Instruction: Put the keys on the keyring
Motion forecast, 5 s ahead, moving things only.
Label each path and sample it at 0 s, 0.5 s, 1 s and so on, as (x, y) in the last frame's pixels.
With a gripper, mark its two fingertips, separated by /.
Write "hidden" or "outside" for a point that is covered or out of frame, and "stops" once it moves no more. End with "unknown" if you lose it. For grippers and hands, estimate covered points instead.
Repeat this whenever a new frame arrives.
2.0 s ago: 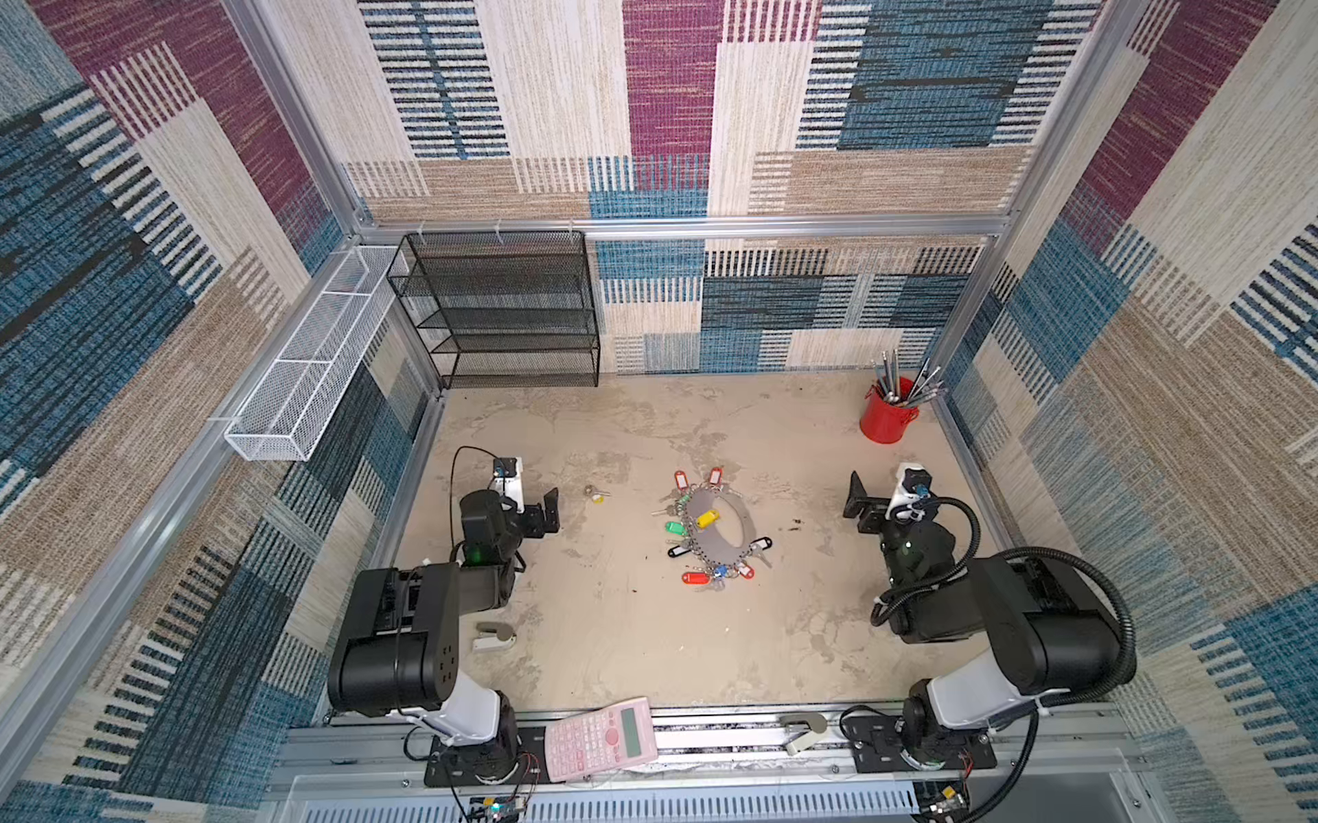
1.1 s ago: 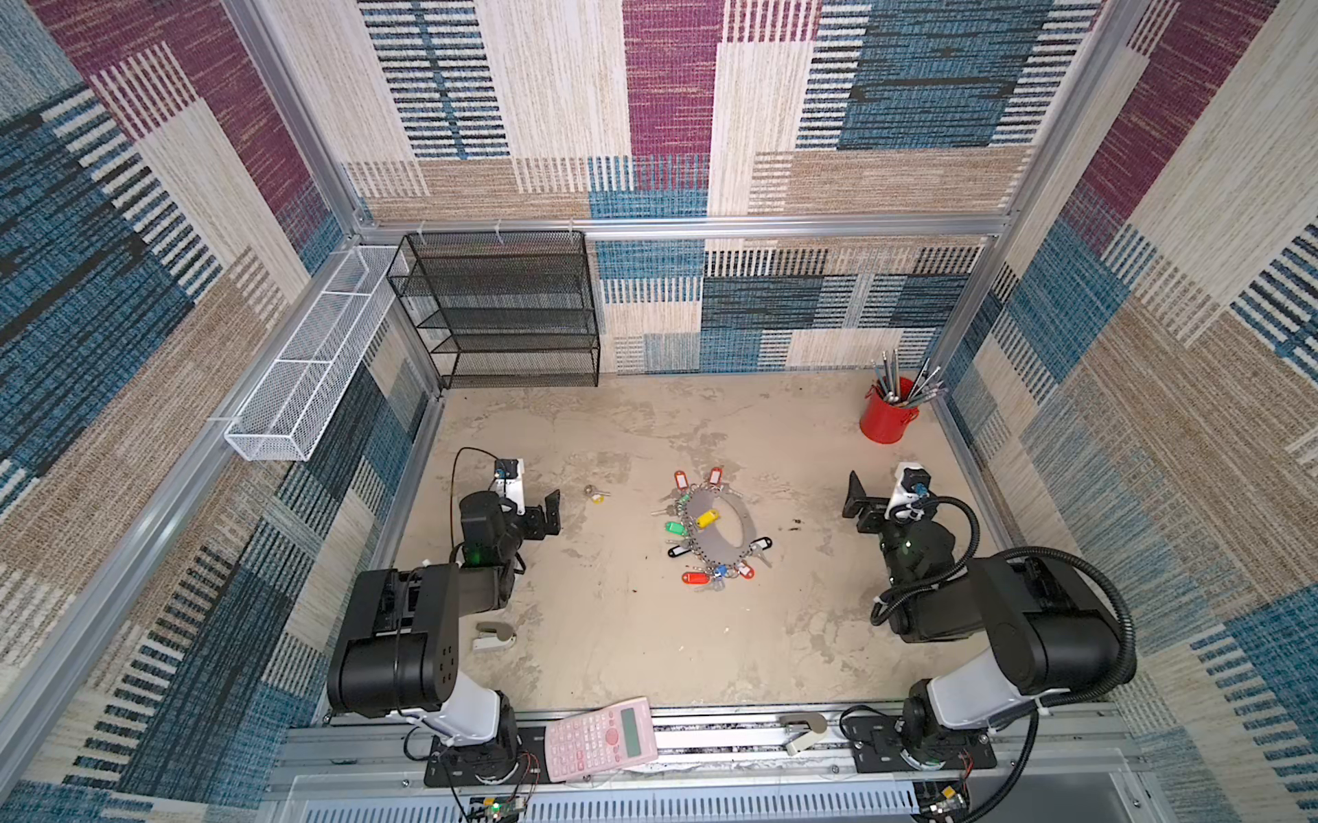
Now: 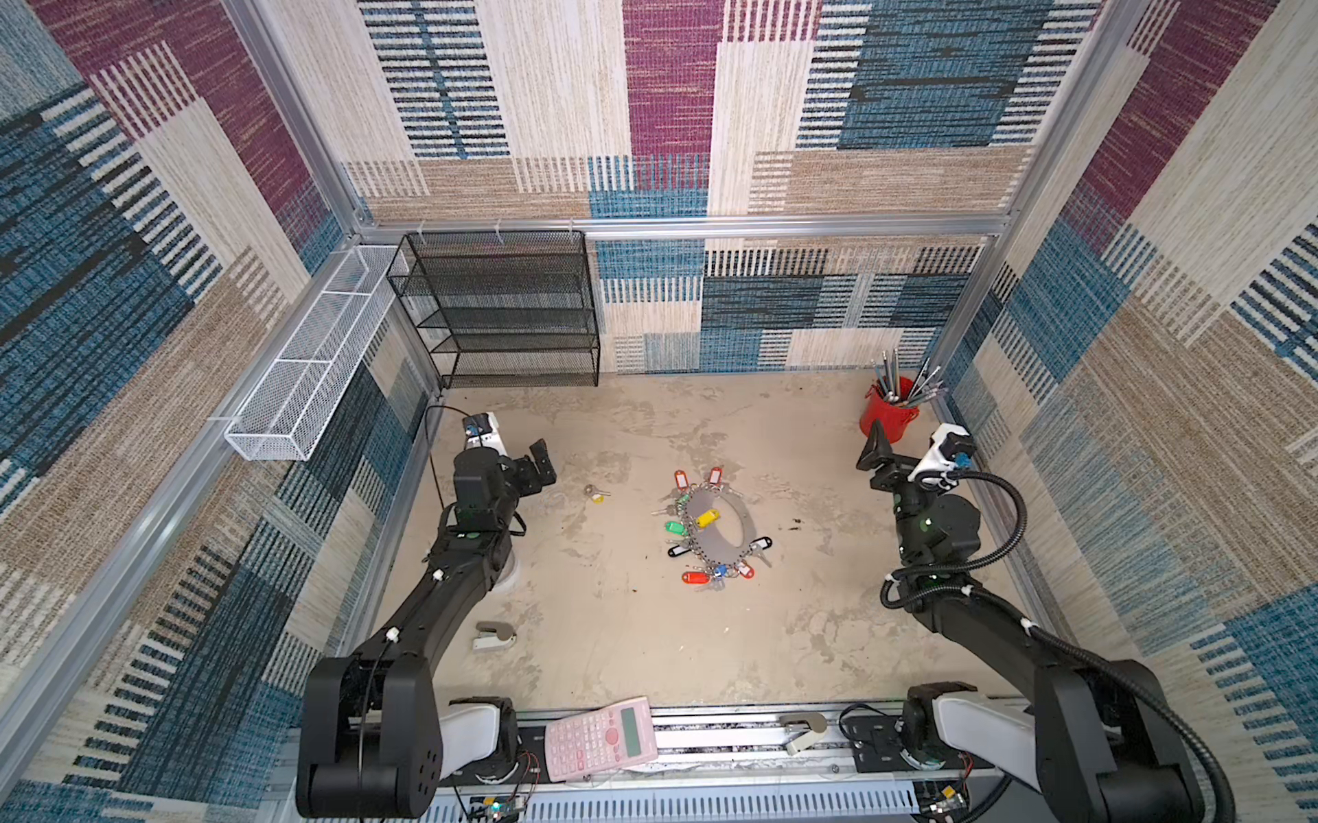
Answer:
left gripper: (542, 438)/(544, 446) (591, 475)/(591, 481) (628, 490)/(628, 496) (618, 510)/(618, 516) (612, 510)/(612, 516) (608, 507)/(608, 513) (606, 504)/(606, 511) (602, 500)/(602, 506) (599, 496)/(599, 502) stops
right gripper: (877, 420)/(875, 428) (820, 403)/(816, 409) (708, 504)/(706, 510) (723, 560)/(723, 566) (719, 553)/(719, 560) (695, 547)/(696, 554) stops

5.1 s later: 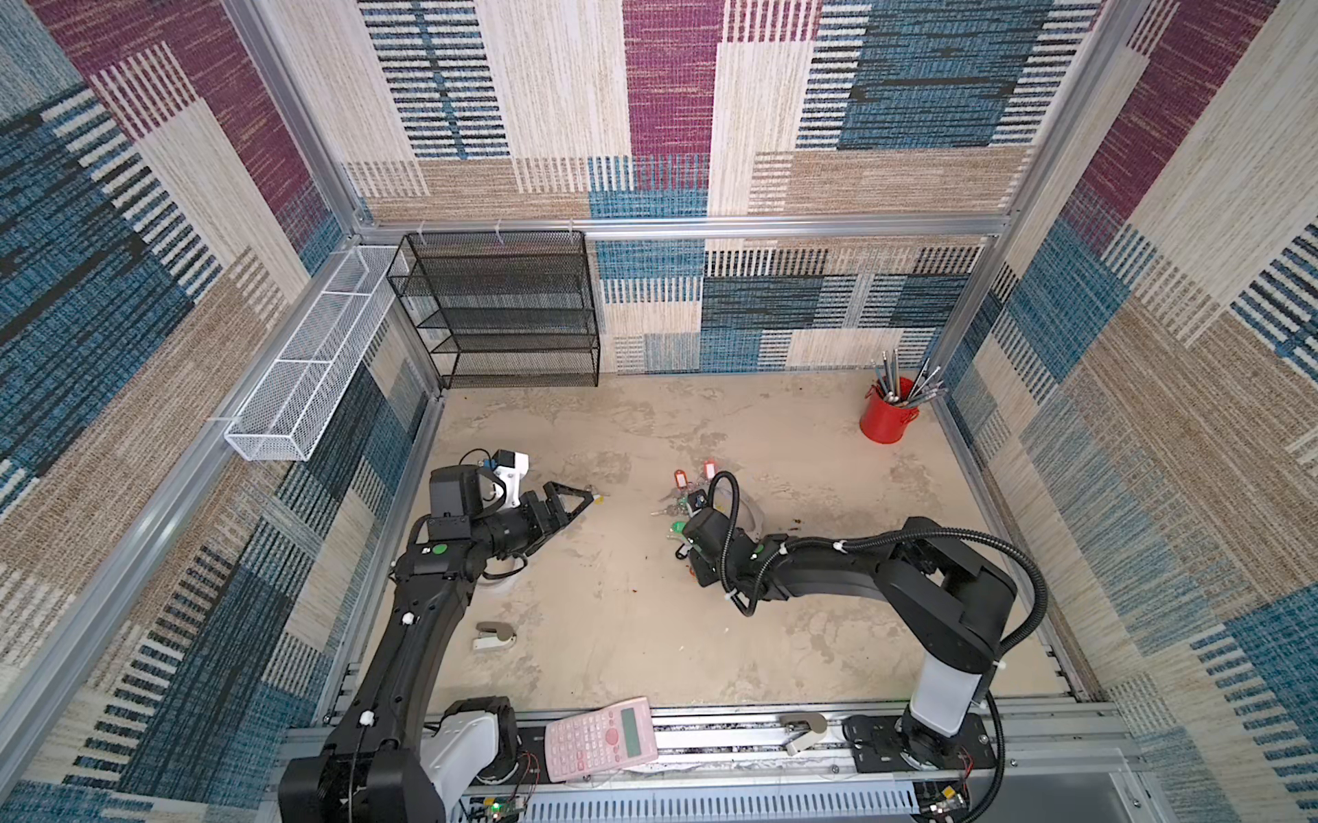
metal keyring with colored key tags: (719, 525) (710, 532) (702, 540) (694, 547) (693, 546) (693, 549) (701, 586) (704, 591) (704, 591) (717, 560) (743, 547)
left gripper: (593, 492)/(593, 498) (620, 503)/(620, 509) (647, 514)/(647, 520) (673, 525)/(673, 531) (667, 503)/(674, 519) (663, 485)/(676, 508) (675, 500)/(676, 509) (663, 506)/(663, 512) (657, 570)/(657, 576) (661, 570)/(661, 576) (698, 584)/(698, 591)
right gripper: (686, 549)/(688, 558) (691, 542)/(692, 550) (695, 536)/(696, 542) (700, 529)/(700, 535) (700, 527)/(700, 533) (700, 524)/(700, 531) (704, 530)/(704, 536) (715, 547)/(715, 553) (704, 572)/(706, 578) (725, 533)/(725, 539) (754, 508)/(754, 514)

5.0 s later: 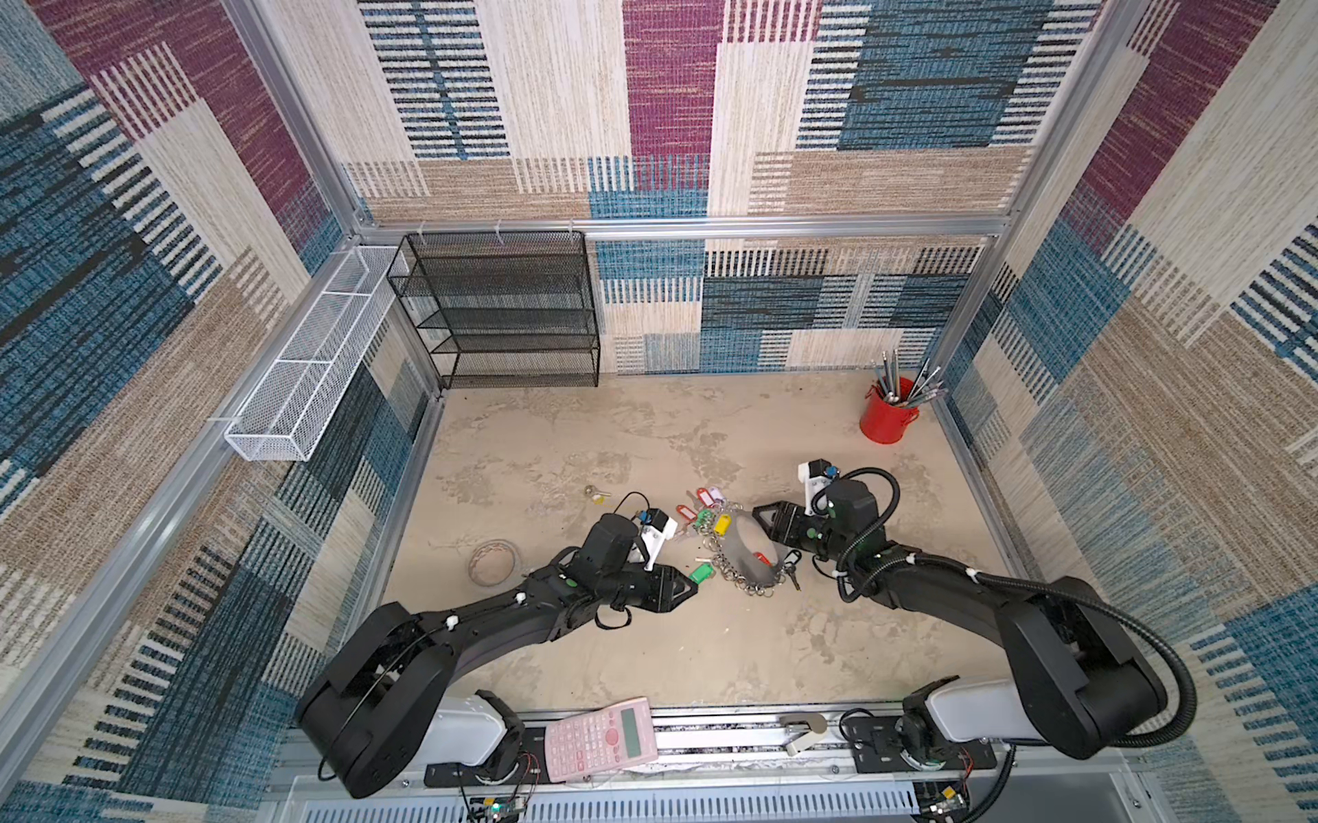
metal keyring with colored key tags: (743, 547) (743, 547) (743, 547) (743, 547) (743, 547) (745, 545) (735, 535) (728, 535) (720, 535) stops
left gripper: (698, 584)/(698, 591) (735, 570)/(733, 576) (730, 577)/(726, 583) (731, 574)/(727, 580) (735, 570)/(731, 576) (731, 553)/(729, 560) (735, 521)/(733, 527) (726, 518)/(724, 524) (716, 515)/(714, 521) (713, 514)/(711, 521) (698, 508)/(698, 514)
right gripper: (754, 508)/(754, 514) (754, 508)/(754, 514) (752, 520)/(752, 526) (749, 526)/(749, 532) (748, 529)/(748, 535) (748, 523)/(748, 529) (750, 514)/(750, 521) (742, 520)/(742, 526) stops

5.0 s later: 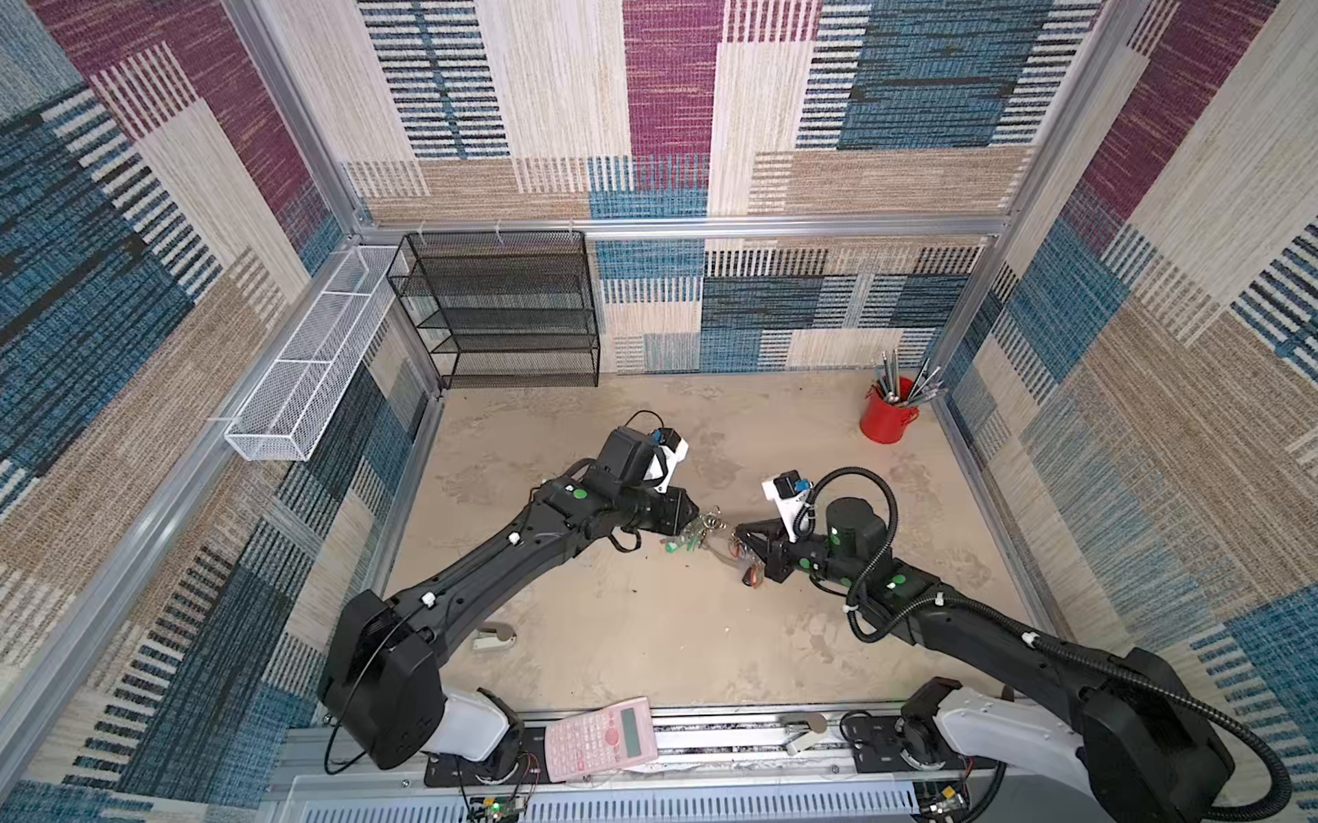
left gripper: (698, 508)/(698, 514) (706, 520)/(706, 526) (727, 529)/(727, 535) stops

